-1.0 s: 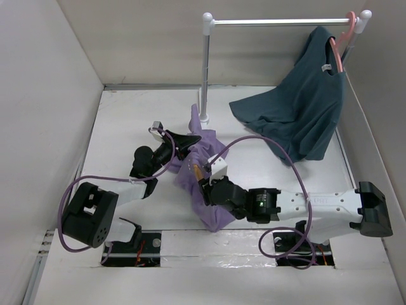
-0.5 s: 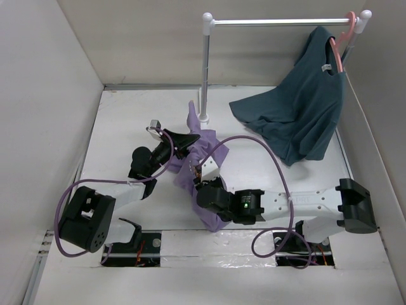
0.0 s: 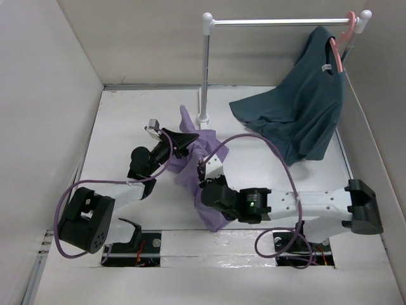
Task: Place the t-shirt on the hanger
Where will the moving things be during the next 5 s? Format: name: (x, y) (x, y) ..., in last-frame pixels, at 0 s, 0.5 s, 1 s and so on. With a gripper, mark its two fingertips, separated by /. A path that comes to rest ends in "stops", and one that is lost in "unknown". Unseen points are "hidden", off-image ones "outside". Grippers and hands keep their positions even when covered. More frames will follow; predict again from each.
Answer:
purple t-shirt: (202, 173) (202, 164) (207, 172) (210, 173) (213, 176) (218, 173) (220, 173) (221, 174) (223, 172) (236, 164) (241, 158)
wooden hanger: (203, 174) (218, 168) (226, 171) (231, 170) (232, 168) (242, 164) (244, 163) (244, 163) (247, 154) (247, 128) (246, 101)
robot's left gripper: (199, 137)/(198, 134) (181, 120)/(187, 116) (170, 118)/(182, 112) (161, 118)/(174, 111) (173, 113)/(175, 112) (162, 100)/(165, 98) (169, 111)/(181, 103) (177, 109)/(178, 108) (158, 102)/(159, 101) (152, 90)/(153, 89) (140, 88)/(145, 85)
robot's right gripper: (203, 179)/(206, 177) (215, 170)/(217, 169) (224, 174)/(225, 173) (229, 173)/(231, 171) (230, 172)/(232, 170) (240, 169)/(242, 167) (241, 167)/(243, 165) (243, 166)/(245, 165) (249, 167)/(251, 166) (255, 126)/(257, 124) (255, 110)/(257, 108)

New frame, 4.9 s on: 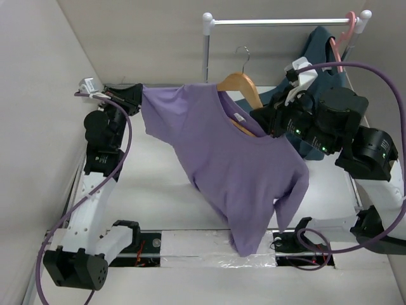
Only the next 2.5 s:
purple t-shirt: (235, 156) (266, 165) (289, 139) (288, 123) stops
wooden hanger: (236, 102) (285, 98) (322, 69) (317, 53) (319, 59) (317, 61)
robot's left gripper: (138, 85)/(140, 83) (142, 104)/(153, 102) (153, 131)/(166, 133) (154, 136)/(167, 138) (154, 136)/(168, 139) (149, 136)/(164, 138)
robot's right gripper: (251, 110)/(254, 108) (294, 102)/(297, 101) (324, 74)/(326, 75) (319, 57)/(322, 58) (317, 67)/(319, 67) (305, 59)/(328, 65)

